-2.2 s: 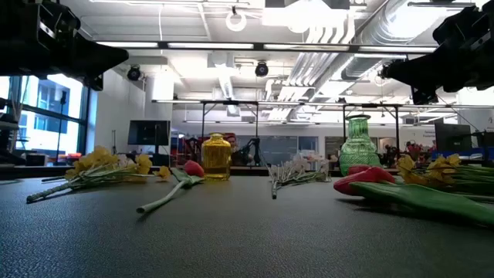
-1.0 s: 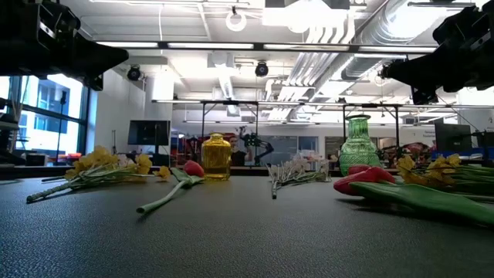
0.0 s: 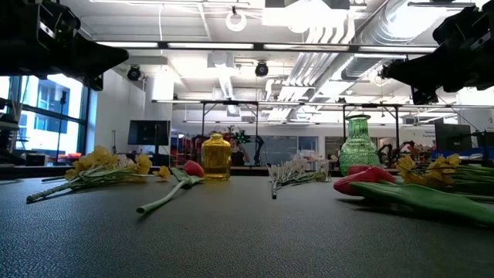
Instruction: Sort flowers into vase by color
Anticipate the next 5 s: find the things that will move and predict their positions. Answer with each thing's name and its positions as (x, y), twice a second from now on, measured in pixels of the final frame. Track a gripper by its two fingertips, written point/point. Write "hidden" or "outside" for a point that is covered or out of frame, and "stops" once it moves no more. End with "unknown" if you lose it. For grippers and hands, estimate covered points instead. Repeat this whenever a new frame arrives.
yellow flower bunch: (446, 173) (446, 173) (446, 173) (446, 173) (446, 173) (446, 173) (446, 173) (437, 160) (404, 92) (371, 30) (371, 32)
red tulip: (411, 181) (411, 181) (411, 181) (411, 181) (411, 181) (411, 181) (411, 181) (409, 181) (402, 182) (398, 182) (398, 182)
right gripper: (380, 73)/(381, 76) (380, 73)/(381, 76) (383, 50)/(384, 53) (387, 31)/(388, 35) (402, 85)/(409, 86) (491, 137)/(492, 134) (492, 177)/(492, 178) (488, 170)/(489, 172) (443, 117)/(449, 120) (368, 45)/(372, 50) (365, 55)/(369, 58)

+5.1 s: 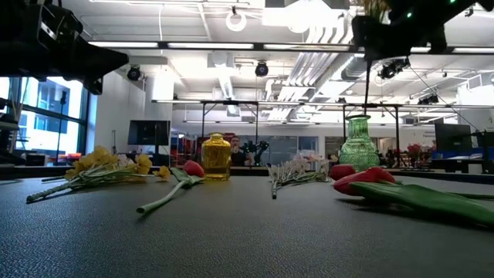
yellow flower bunch: (371, 32) (352, 42) (347, 60) (342, 78) (350, 74) (350, 76) (347, 79) (343, 82) stops
left gripper: (129, 57)/(127, 61) (129, 56)/(127, 60) (129, 56)/(127, 60) (129, 56)/(127, 60) (129, 56)/(127, 60) (128, 51)/(127, 55) (128, 49)/(127, 53) (128, 48)/(127, 52) (128, 45)/(127, 49) (127, 43)/(127, 47) (126, 39)/(126, 44)
right gripper: (364, 56)/(369, 59) (347, 67)/(353, 69) (344, 79)/(350, 81) (340, 90)/(346, 93) (346, 80)/(358, 87) (345, 59)/(355, 70) (335, 40)/(344, 53) (324, 21)/(331, 35) (333, 4)/(347, 6) (341, 44)/(352, 59) (379, 153)/(391, 162)

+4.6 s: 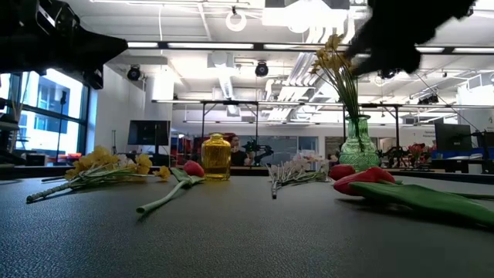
red tulip: (398, 182) (398, 182) (398, 182) (365, 181) (332, 180) (299, 179) (294, 184) stops
red tulip: (417, 197) (417, 197) (417, 197) (417, 197) (417, 197) (417, 197) (417, 197) (417, 197) (418, 198) (401, 168) (379, 129)
right gripper: (342, 55)/(352, 74) (388, 178)/(401, 184) (401, 186)/(409, 188) (372, 158)/(379, 160) (343, 130)/(348, 133) (313, 102)/(318, 106) (300, 80)/(305, 87) (421, 127)/(432, 130) (456, 194)/(482, 199) (431, 173)/(452, 178) (399, 131)/(410, 134)

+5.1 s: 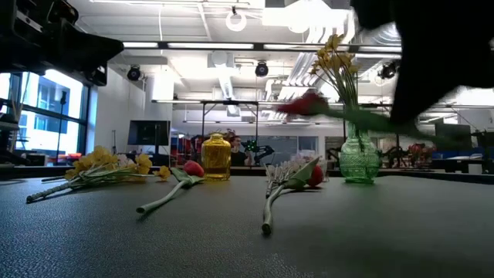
red tulip: (374, 121) (257, 57) (201, 29) (185, 27) (187, 31) (188, 35) (194, 44) (213, 51) (222, 68) (221, 85) (229, 103)
left gripper: (123, 44)/(123, 49) (124, 25)/(126, 30) (152, 14)/(139, 16) (198, 8)/(158, 4) (196, 7)/(170, 6) (194, 7)/(183, 8) (198, 24)/(197, 28) (215, 40)/(214, 43) (224, 60)/(222, 63) (222, 72)/(221, 75) (213, 69)/(208, 75)

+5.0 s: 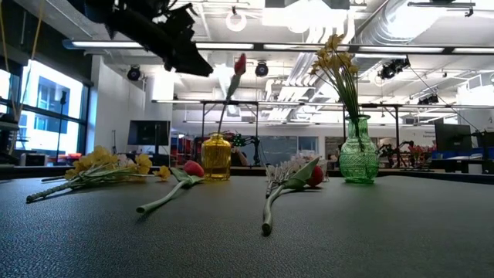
red tulip: (293, 185) (293, 185) (293, 185) (292, 185) (283, 181) (276, 178) (307, 179) (369, 181) stops
pale pink flower bunch: (293, 173) (293, 173) (293, 173) (293, 173) (294, 173) (295, 172) (282, 173) (253, 131) (281, 94) (292, 50) (258, 14)
left gripper: (213, 69)/(208, 75) (189, 77)/(183, 81) (165, 84)/(159, 87) (146, 89)/(140, 90) (148, 84)/(143, 81) (151, 80)/(147, 73) (151, 80)/(147, 73) (149, 83)/(144, 75) (154, 75)/(147, 65) (170, 55)/(161, 44) (195, 20)/(186, 13)
right gripper: outside outside outside (304, 113)/(329, 127) (285, 151)/(319, 157) (269, 185)/(310, 182) (277, 186)/(293, 184) (274, 144)/(281, 146) (291, 105)/(298, 110) (286, 49)/(292, 53) (262, 0)/(269, 0)

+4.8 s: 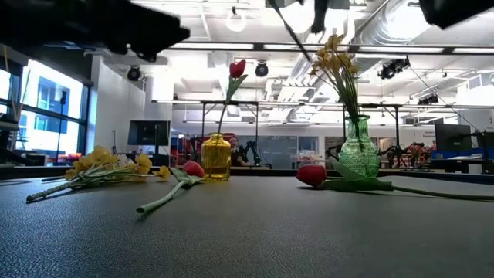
pale pink flower bunch: (284, 19) (220, 6) (221, 12) (215, 20) (210, 29) (209, 32) (211, 32) (311, 29) (359, 30) (365, 34) (360, 41)
left gripper: (190, 33)/(180, 21) (204, 0)/(194, 0) (208, 0)/(193, 0) (215, 0)/(200, 0) (222, 19)/(212, 20) (225, 29)/(218, 32) (222, 36)/(217, 39) (208, 81)/(205, 84) (205, 94)/(202, 98) (207, 87)/(205, 92) (208, 84)/(207, 88)
right gripper: (262, 0)/(269, 0) outside outside (207, 0)/(211, 0) (199, 0)/(213, 11) (202, 0)/(208, 2) (199, 2)/(206, 6) (301, 7)/(307, 9) (350, 24)/(357, 25) (358, 42)/(364, 42) (352, 49)/(359, 48)

